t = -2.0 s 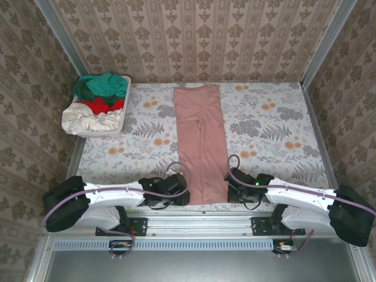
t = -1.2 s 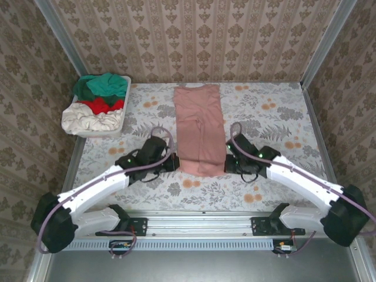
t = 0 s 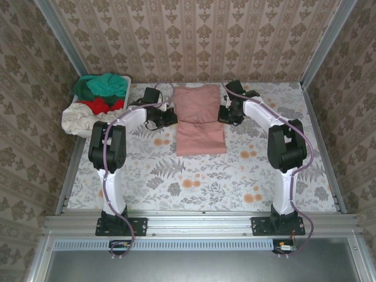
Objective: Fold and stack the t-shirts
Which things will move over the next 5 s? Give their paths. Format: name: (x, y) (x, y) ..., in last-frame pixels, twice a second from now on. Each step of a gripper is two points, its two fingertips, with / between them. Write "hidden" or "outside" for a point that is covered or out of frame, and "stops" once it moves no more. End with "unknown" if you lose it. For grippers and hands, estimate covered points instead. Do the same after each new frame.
pink t-shirt: (199, 120) (199, 120) (200, 119) (199, 122) (198, 125) (196, 128) (196, 132) (197, 133) (196, 135) (194, 139) (191, 139)
robot's left gripper: (177, 122)/(177, 122) (171, 121)/(175, 119) (169, 130)/(175, 129) (181, 149)/(188, 149) (182, 153)/(188, 154) (175, 162)/(181, 163) (169, 166)/(178, 165) (170, 168)/(179, 167) (180, 169)/(180, 169) (171, 167)/(172, 167) (163, 141)/(163, 141)
robot's right gripper: (222, 122)/(222, 122) (219, 129)/(223, 129) (204, 135)/(206, 135) (203, 124)/(206, 123) (207, 109)/(211, 109) (222, 158)/(224, 158) (221, 164)/(228, 165) (217, 167)/(225, 167) (219, 167)/(220, 167) (226, 166)/(226, 166) (215, 133)/(216, 133)

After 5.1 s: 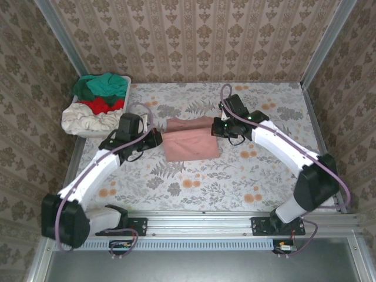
pink t-shirt: (191, 139) (191, 136) (192, 134) (192, 134) (192, 134) (192, 134) (217, 128) (243, 122) (248, 120) (255, 117) (272, 109)
robot's left gripper: (161, 138)/(161, 138) (165, 119)/(165, 119) (158, 117)/(164, 114) (173, 119)/(177, 118) (166, 118)/(172, 117) (129, 124)/(148, 121) (132, 139)/(150, 134) (132, 135)/(150, 130) (130, 135)/(148, 131) (127, 137)/(146, 133) (126, 137)/(144, 133)
robot's right gripper: (214, 130)/(214, 130) (212, 114)/(212, 114) (211, 114)/(217, 115) (200, 115)/(206, 116) (208, 113)/(220, 116) (184, 147)/(202, 139) (205, 139)/(224, 136) (240, 132)/(259, 130) (223, 120)/(243, 118) (236, 127)/(253, 124) (261, 119)/(276, 117)

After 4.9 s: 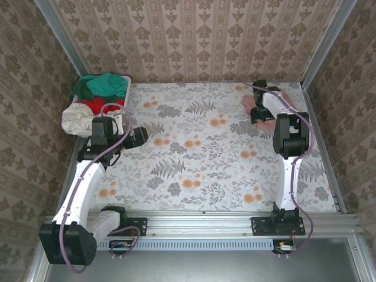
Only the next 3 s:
pink t-shirt: (271, 110) (276, 108) (281, 105) (284, 104) stops
robot's left gripper: (125, 138)/(144, 133) (125, 138)/(144, 134) (125, 140)/(144, 135) (106, 140)/(128, 134) (111, 159)/(131, 156) (116, 135)/(135, 135) (114, 134)/(134, 134)
robot's right gripper: (258, 122)/(274, 119) (263, 112)/(279, 111) (265, 112)/(283, 113) (259, 112)/(281, 115) (255, 139)/(276, 141) (254, 131)/(274, 133) (254, 130)/(274, 132)

